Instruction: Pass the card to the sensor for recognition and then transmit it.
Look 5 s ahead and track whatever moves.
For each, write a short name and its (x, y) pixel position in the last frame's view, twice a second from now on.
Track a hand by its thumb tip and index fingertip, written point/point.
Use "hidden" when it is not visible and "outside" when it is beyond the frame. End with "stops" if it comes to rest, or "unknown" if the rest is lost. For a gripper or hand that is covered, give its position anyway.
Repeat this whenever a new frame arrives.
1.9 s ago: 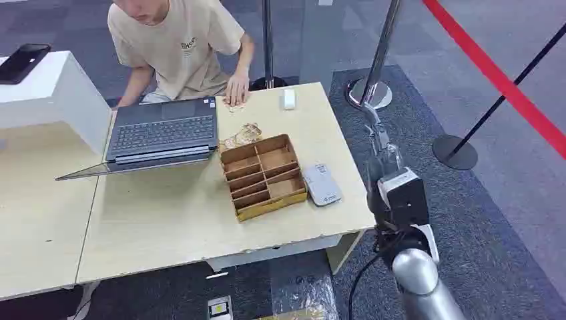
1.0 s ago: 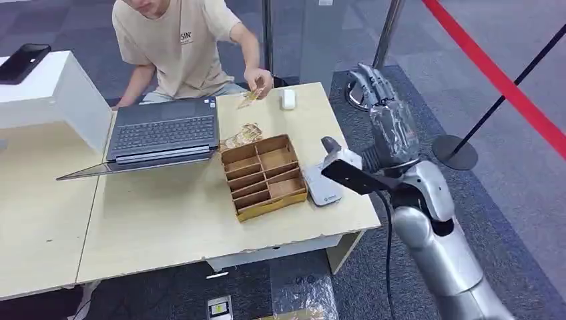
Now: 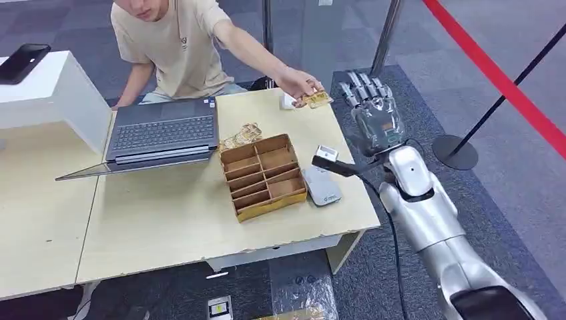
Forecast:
yellow card: (317, 99) (323, 114) (325, 118) (320, 138) (316, 176) (317, 194) (323, 187) (329, 179) (328, 178) (331, 176) (332, 172)
right robot hand: (348, 138)/(342, 85) (331, 133)/(325, 88) (325, 126)/(319, 117) (322, 141)/(321, 129) (318, 179)/(320, 166) (318, 198)/(322, 185) (323, 192)/(328, 180) (331, 182)/(335, 171) (332, 179)/(336, 167) (334, 176)/(340, 162) (334, 171)/(338, 157)
human hand on the left: (310, 93)/(321, 90) (319, 105)/(326, 100) (314, 118)/(325, 110) (220, 68)/(217, 69) (155, 40)/(146, 43) (139, 33)/(126, 35) (140, 30)/(127, 32) (141, 25)/(126, 25) (150, 21)/(134, 21) (153, 27)/(138, 23) (155, 32)/(140, 20)

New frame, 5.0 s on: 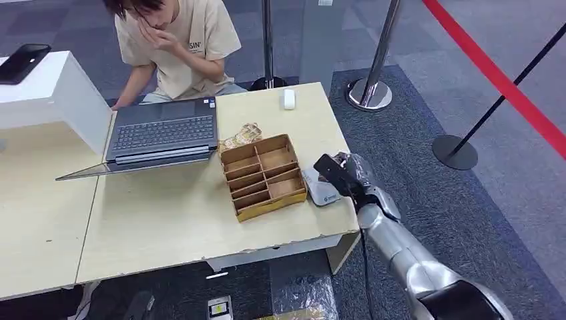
yellow card: (332, 172) (335, 172) (330, 176) (323, 179) hidden (321, 118) (310, 41) (291, 69) (268, 94) (227, 108) (234, 112)
right robot hand: (334, 171)/(338, 157) (337, 171)/(341, 157) (334, 175)/(337, 161) (327, 178)/(330, 164) (325, 178)/(326, 164) (327, 120)/(332, 106) (314, 45)/(322, 28) (297, 75)/(299, 58) (282, 103)/(281, 83) (278, 127)/(283, 87) (276, 137)/(283, 92)
human hand on the left: (155, 32)/(140, 20) (154, 30)/(144, 29) (154, 29)/(142, 25) (154, 28)/(137, 19) (153, 31)/(130, 15) (157, 30)/(148, 21) (230, 105)/(218, 110) (252, 102)/(239, 110) (263, 100)/(251, 109) (231, 100)/(230, 108) (236, 103)/(238, 111)

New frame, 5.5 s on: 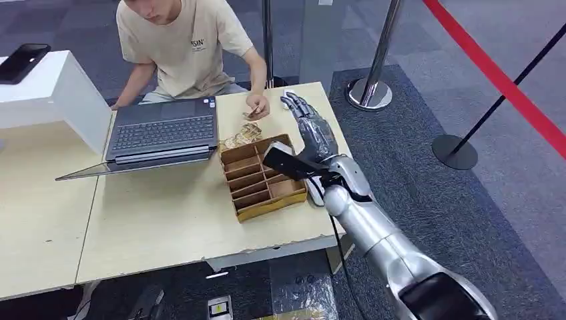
yellow card: (253, 112) hidden hidden hidden (273, 159) (268, 158) (266, 157) (271, 163) (272, 164) hidden hidden
right robot hand: (276, 144)/(283, 97) (280, 155)/(279, 119) (282, 161)/(278, 136) (282, 161)/(282, 144) (282, 162)/(280, 144) (282, 164)/(278, 142) (281, 165)/(279, 145) (282, 166)/(279, 151) (282, 168)/(278, 156) (280, 170)/(277, 157) (278, 173)/(276, 158)
human hand on the left: (250, 106)/(253, 114) (264, 135)/(272, 141) (273, 153)/(284, 157) (273, 155)/(285, 159) (271, 157)/(283, 159) (265, 156)/(275, 161) (261, 148)/(271, 159) (268, 160)/(278, 161) (268, 159)/(276, 158) (257, 146)/(265, 149) (246, 132)/(255, 141)

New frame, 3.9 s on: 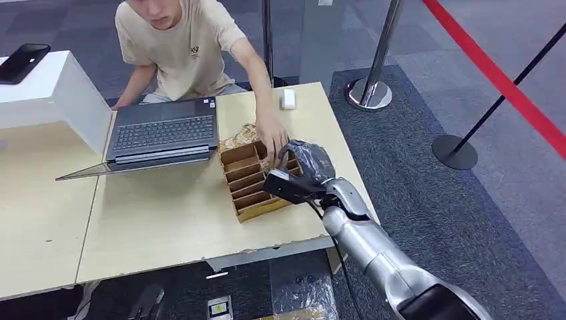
yellow card: (272, 164) hidden hidden hidden hidden hidden hidden hidden hidden hidden (277, 120)
right robot hand: (282, 167)/(279, 156) (280, 170)/(277, 156) (278, 172)/(276, 157) (276, 175)/(275, 158) (275, 177)/(275, 159) (279, 178)/(277, 159) (283, 179)/(280, 160) (287, 179)/(282, 160) (288, 179)/(287, 168) (289, 179)/(287, 169) (287, 126)/(287, 114)
human hand on the left: (271, 162)/(279, 160) (259, 148)/(268, 151) (248, 135)/(257, 142) (237, 121)/(246, 133) (238, 138)/(246, 141) (237, 138)/(244, 142) (236, 137)/(242, 142) (234, 137)/(241, 142) (237, 139)/(241, 143) (234, 136)/(242, 142) (241, 140)/(249, 141)

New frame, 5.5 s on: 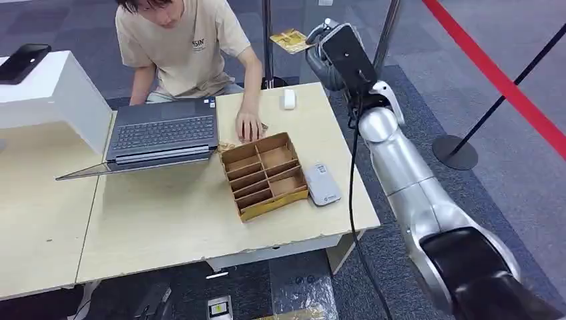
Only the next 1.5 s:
yellow card: (292, 41) (299, 67) (279, 91) (260, 114)
right robot hand: (309, 50)/(308, 41) (306, 70)/(309, 58) (305, 81)/(315, 62) (304, 91)/(320, 65)
human hand on the left: (240, 137)/(247, 141) (288, 92)/(282, 119) (271, 101)/(270, 120) (254, 110)/(259, 121)

